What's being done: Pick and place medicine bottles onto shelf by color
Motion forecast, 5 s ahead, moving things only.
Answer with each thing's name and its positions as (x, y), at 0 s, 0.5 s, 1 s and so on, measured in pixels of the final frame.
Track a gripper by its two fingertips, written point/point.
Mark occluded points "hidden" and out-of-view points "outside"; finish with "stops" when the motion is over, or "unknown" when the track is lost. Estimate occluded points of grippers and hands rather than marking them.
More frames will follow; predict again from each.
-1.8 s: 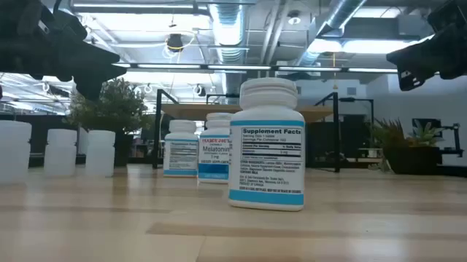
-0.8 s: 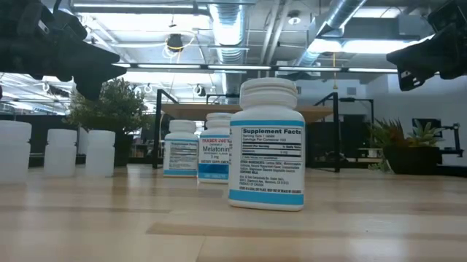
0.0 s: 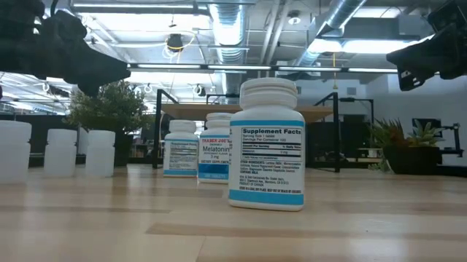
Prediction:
robot's left gripper: (130, 77)/(127, 71) (131, 47)/(127, 34) (132, 17)/(126, 6) (152, 6)/outside (159, 9)/outside (159, 10)/outside (159, 9)/outside (160, 15)/outside (161, 19)/outside stops
robot's right gripper: (388, 63)/(385, 65) (387, 56)/(384, 58) outside outside outside outside (306, 21)/(310, 40) (292, 86)/(293, 95) (288, 131)/(289, 134) (277, 139)/(280, 141) (277, 149)/(279, 149)

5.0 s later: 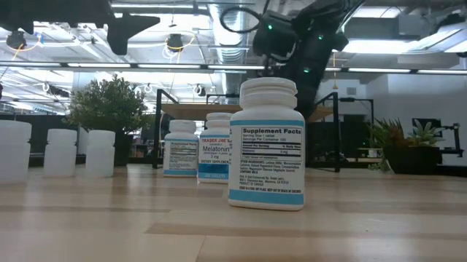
small blue bottle: hidden hidden hidden (271, 66) (287, 80) hidden hidden hidden hidden hidden hidden
robot's right gripper: (277, 149)/(279, 149) (281, 149)/(282, 149) (281, 149)/(282, 149) (271, 84)/(273, 87) (292, 75)/(296, 77) (288, 87)/(292, 89) (291, 95)/(294, 95) (291, 95)/(296, 96) (288, 90)/(293, 91) (282, 69)/(288, 72) (307, 39)/(310, 46)

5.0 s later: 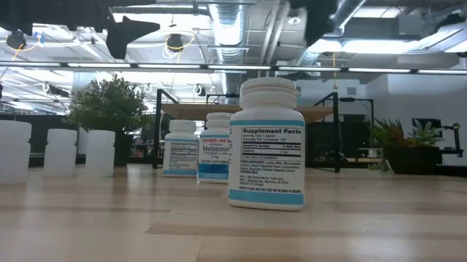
robot's right gripper: (307, 39)/(310, 46) outside outside/(350, 5) (318, 17)/(320, 42) (300, 65)/(297, 87) (298, 119)/(297, 130) (298, 140)/(295, 145) (285, 146)/(284, 151) stops

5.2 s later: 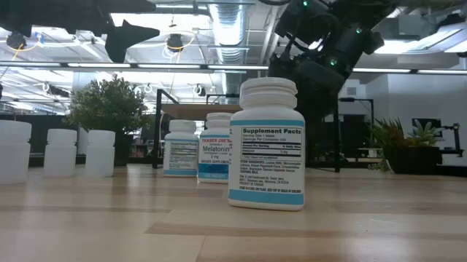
small pink bottle: hidden (272, 79) (294, 75) hidden hidden hidden hidden hidden hidden hidden hidden
robot's right gripper: (280, 145)/(281, 148) (269, 71)/(271, 75) (290, 71)/(294, 73) (290, 92)/(295, 93) (289, 95)/(293, 95) (286, 95)/(293, 96) (284, 83)/(294, 85) (280, 40)/(286, 48) (265, 36)/(264, 49) (242, 49)/(244, 62) (210, 75)/(214, 86)

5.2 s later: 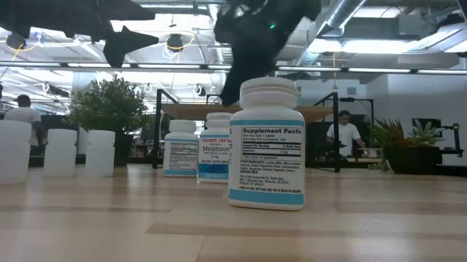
small yellow bottle: hidden hidden hidden hidden hidden hidden hidden (261, 64) (268, 74) hidden hidden
robot's right gripper: (222, 101)/(225, 107) (235, 136)/(238, 137) (235, 142)/(239, 141) (231, 141)/(235, 140) (231, 144)/(234, 144) (235, 143)/(237, 143) (240, 75)/(241, 77) (265, 54)/(267, 56) (264, 79)/(268, 80) (266, 93)/(269, 93) (276, 96)/(279, 97)

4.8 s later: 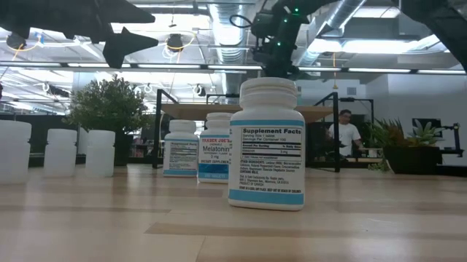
robot's right gripper: (268, 94)/(272, 95) (276, 97)/(279, 97) (275, 96)/(280, 97) (279, 97)/(285, 97) (280, 97)/(286, 97) (279, 97)/(287, 98) (274, 85)/(282, 86) (287, 49)/(294, 55) outside/(305, 12) (370, 13)/(366, 34) outside/(348, 10)

